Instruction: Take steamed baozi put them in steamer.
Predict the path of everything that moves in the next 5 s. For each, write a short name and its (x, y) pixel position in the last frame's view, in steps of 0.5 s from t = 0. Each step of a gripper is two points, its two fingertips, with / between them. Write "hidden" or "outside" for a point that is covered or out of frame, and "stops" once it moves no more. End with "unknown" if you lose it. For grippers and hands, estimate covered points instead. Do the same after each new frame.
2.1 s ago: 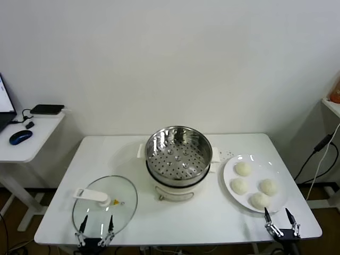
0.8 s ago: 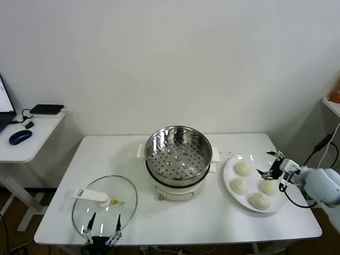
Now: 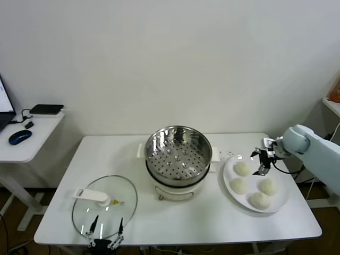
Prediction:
white baozi: (242, 168) (242, 168) (242, 168) (232, 155) (222, 142) (212, 129) (199, 133) (185, 138) (178, 141) stops
robot's left gripper: (99, 212)/(122, 215) (97, 215)/(120, 217) (95, 216)/(119, 219) (95, 217)/(118, 219) (93, 217)/(117, 220) (95, 215)/(119, 218) (93, 213)/(117, 216) (92, 214)/(115, 216) (92, 213)/(116, 216) (93, 214)/(117, 217) (96, 216)/(119, 219)
robot's right gripper: (250, 154)/(252, 172) (245, 153)/(250, 170) (244, 157)/(249, 173) (242, 160)/(246, 171) (237, 139)/(244, 151) (201, 119)/(212, 130) (178, 126)/(192, 133) (174, 132)/(187, 138) (170, 132)/(186, 141) (176, 124)/(193, 135) (211, 135)/(226, 151)

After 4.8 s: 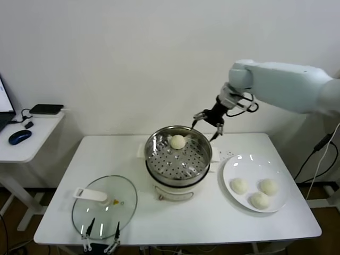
white baozi: (239, 185) (239, 185) (239, 185) (239, 185) (238, 185) (239, 177) (228, 162) (201, 145) (175, 147) (164, 153) (161, 156)
robot's right gripper: (198, 129)/(216, 142) (231, 148)/(240, 166) (242, 167)/(247, 185) (240, 173)/(244, 191) (240, 176)/(244, 191) (242, 172)/(246, 186) (229, 148)/(234, 163) (198, 134)/(203, 149) (172, 138)/(175, 152) (164, 145)/(166, 157) (162, 142)/(166, 158)

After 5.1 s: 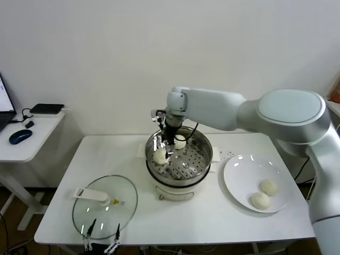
white baozi: (260, 200) (260, 200) (260, 200) (260, 200) (259, 200) (257, 195) (244, 176) (208, 157) (186, 162) (176, 169) (175, 169)
robot's right gripper: (165, 140)/(168, 156) (208, 138)/(217, 155) (250, 162)/(260, 179) (261, 184)/(272, 203) (257, 188)/(266, 206) (256, 191)/(261, 203) (242, 161)/(251, 174) (200, 145)/(216, 155) (177, 158)/(194, 163) (166, 164)/(183, 168) (195, 141)/(215, 150)

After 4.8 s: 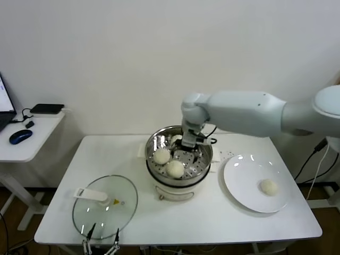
white baozi: (268, 186) (268, 186) (268, 186) (268, 186) (260, 174) (252, 162) (229, 151) (201, 145) (192, 157) stops
robot's left gripper: (96, 220)/(118, 225) (99, 221)/(121, 226) (101, 223)/(123, 228) (102, 223)/(124, 229) (101, 223)/(123, 228) (101, 222)/(123, 228) (101, 220)/(123, 226) (98, 221)/(121, 227) (97, 220)/(119, 226) (96, 220)/(119, 226) (99, 217)/(121, 222)
robot's right gripper: (174, 154)/(194, 160) (229, 138)/(247, 150) (265, 157)/(277, 174) (269, 173)/(279, 190) (269, 177)/(276, 192) (261, 165)/(268, 179) (228, 130)/(233, 144) (201, 136)/(204, 150) (192, 148)/(196, 162) (195, 140)/(200, 158) (197, 128)/(195, 148)

